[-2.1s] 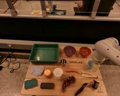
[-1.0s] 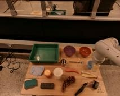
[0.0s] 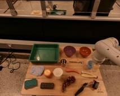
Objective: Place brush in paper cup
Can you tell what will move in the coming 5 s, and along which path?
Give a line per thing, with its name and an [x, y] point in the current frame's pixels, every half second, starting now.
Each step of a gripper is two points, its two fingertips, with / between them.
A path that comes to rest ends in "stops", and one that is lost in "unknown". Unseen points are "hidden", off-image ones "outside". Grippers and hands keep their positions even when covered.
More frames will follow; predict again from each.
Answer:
robot's right gripper: [94, 71]/[90, 58] [94, 71]/[90, 58] [94, 71]/[90, 58] [94, 71]/[90, 58] [94, 71]/[90, 58] [94, 71]/[90, 58] [94, 71]/[90, 58] [94, 71]/[90, 58] [94, 72]/[91, 58] [95, 77]/[92, 63] [96, 83]/[92, 67]

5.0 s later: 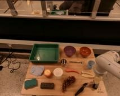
black-handled brush: [87, 87] [87, 87] [87, 87] [87, 87] [87, 87] [87, 87] [87, 87] [87, 87] [87, 87] [87, 88] [89, 91]
robot's right gripper: [96, 83]/[92, 67] [97, 85]/[93, 70] [97, 85]/[93, 70] [97, 89]/[93, 73] [95, 93]/[89, 77] [93, 95]/[85, 80] [93, 95]/[86, 80] outside/[85, 82] outside/[85, 82] [91, 95]/[86, 85] [89, 92]/[87, 89]

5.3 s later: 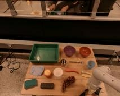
black-handled brush: [89, 93] [91, 94] [91, 94] [85, 95] [80, 92] [80, 92] [79, 92] [73, 88] [67, 84] [61, 81] [61, 78]
robot's right gripper: [89, 92]/[87, 89] [89, 92]/[88, 89] [93, 92]/[91, 89] [86, 93]/[84, 90] [78, 90]/[76, 87] [78, 90]/[76, 87] [78, 90]/[76, 87] [68, 84]/[66, 81] [65, 80]/[63, 78] [59, 78]/[57, 76] [58, 75]/[56, 73]

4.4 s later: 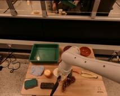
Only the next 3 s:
black-handled brush: [61, 81] [61, 78] [60, 76] [59, 76] [57, 76] [55, 77] [54, 78]
robot's right gripper: [60, 78]/[59, 76] [58, 76]/[56, 74] [59, 74]/[57, 72] [58, 74]/[56, 72] [57, 73]/[55, 71] [55, 74]/[53, 72] [53, 75]/[51, 73]

